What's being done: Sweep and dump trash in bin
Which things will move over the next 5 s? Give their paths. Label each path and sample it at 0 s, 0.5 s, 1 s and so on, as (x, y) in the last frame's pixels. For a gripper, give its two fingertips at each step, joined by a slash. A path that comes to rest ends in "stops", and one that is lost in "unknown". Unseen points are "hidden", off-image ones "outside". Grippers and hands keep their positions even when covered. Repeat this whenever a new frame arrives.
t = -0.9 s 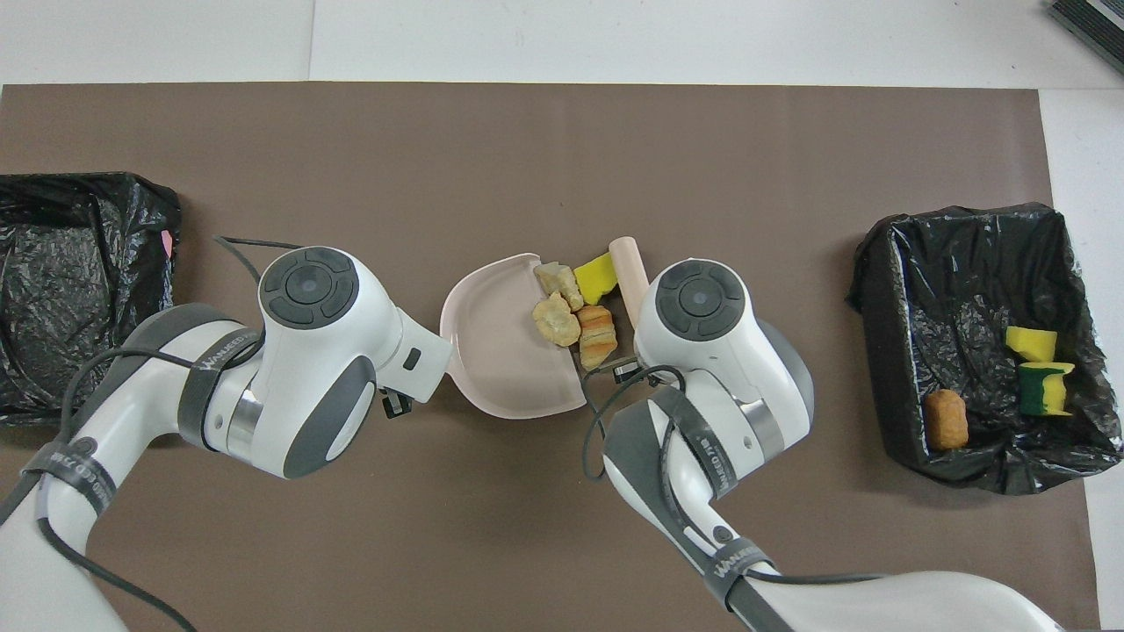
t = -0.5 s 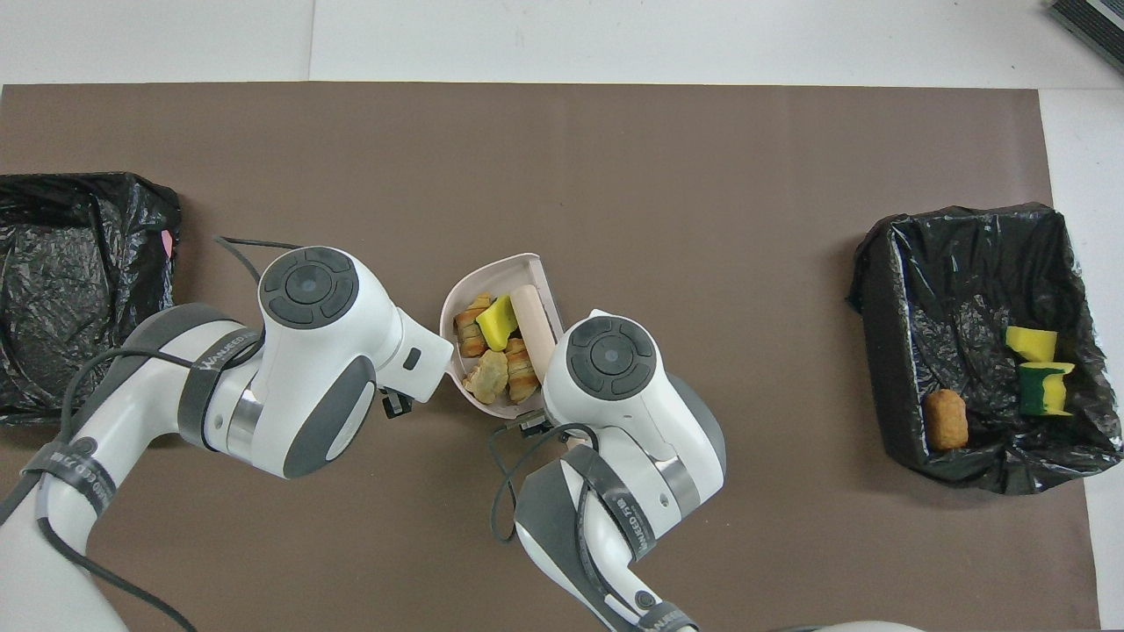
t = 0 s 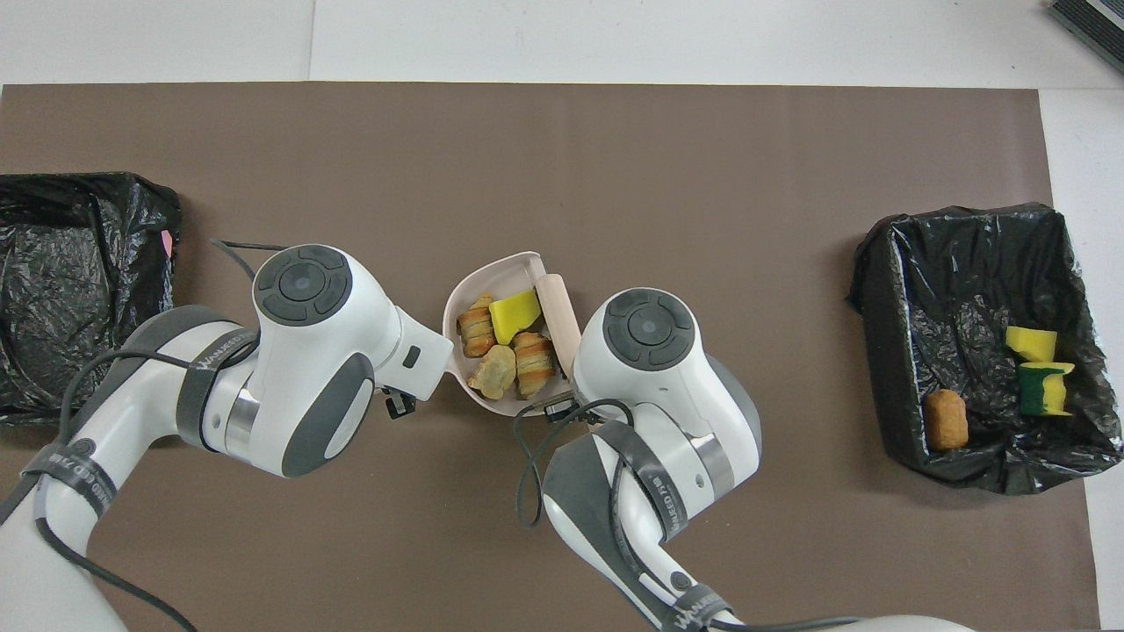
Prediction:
pale pink dustpan: (492, 337) (498, 331) (391, 268) (199, 240) (29, 283) (0, 305) (0, 312) hidden (0, 249) (94, 199) (286, 189)
beige hand brush: (574, 358) (616, 348) (582, 431) (503, 509) (489, 526) stops
yellow and green sponge: (515, 314) (523, 305) (406, 236) (212, 207) (31, 244) hidden (77, 270) (91, 258) (93, 256) (93, 256) hidden
striped toy croissant: (476, 327) (484, 317) (370, 255) (178, 231) hidden hidden (28, 281) (36, 290) stops
striped toy croissant: (532, 363) (544, 352) (439, 285) (255, 261) (50, 307) (8, 328) (29, 342) (61, 358) stops
pale yellow food piece: (494, 370) (503, 362) (395, 301) (202, 279) hidden hidden (84, 325) stops
robot's left gripper: (411, 382)/(403, 362) (398, 366)/(389, 347) (291, 333)/(279, 313) (90, 312)/(77, 291) outside outside outside outside outside outside (257, 293)/(229, 286)
robot's right gripper: (633, 401)/(615, 406) (677, 408)/(657, 411) (599, 492)/(579, 494) (503, 571)/(484, 572) (501, 568)/(475, 570) (547, 523)/(474, 525) (664, 429)/(582, 447) (840, 333)/(758, 360) (989, 281)/(897, 297) outside/(1028, 270) outside/(1053, 302)

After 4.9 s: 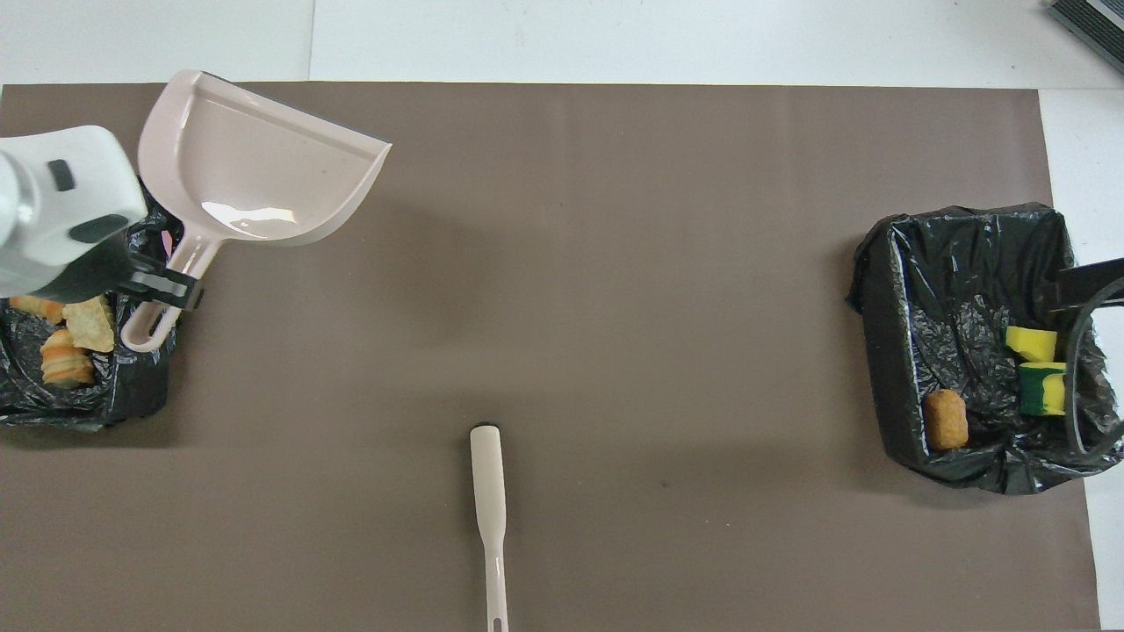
pale pink dustpan: (244, 181) (408, 212) (494, 238) (514, 251) (519, 260) stops
robot's left gripper: (187, 295)/(159, 285) (412, 313)/(387, 309) (495, 328)/(473, 326) (504, 339)/(482, 337) (511, 347)/(490, 346) (528, 343)/(484, 342) (446, 317)/(375, 320) (276, 339)/(197, 330) (192, 318)/(103, 309) (174, 277)/(83, 268) (146, 297)/(48, 287)

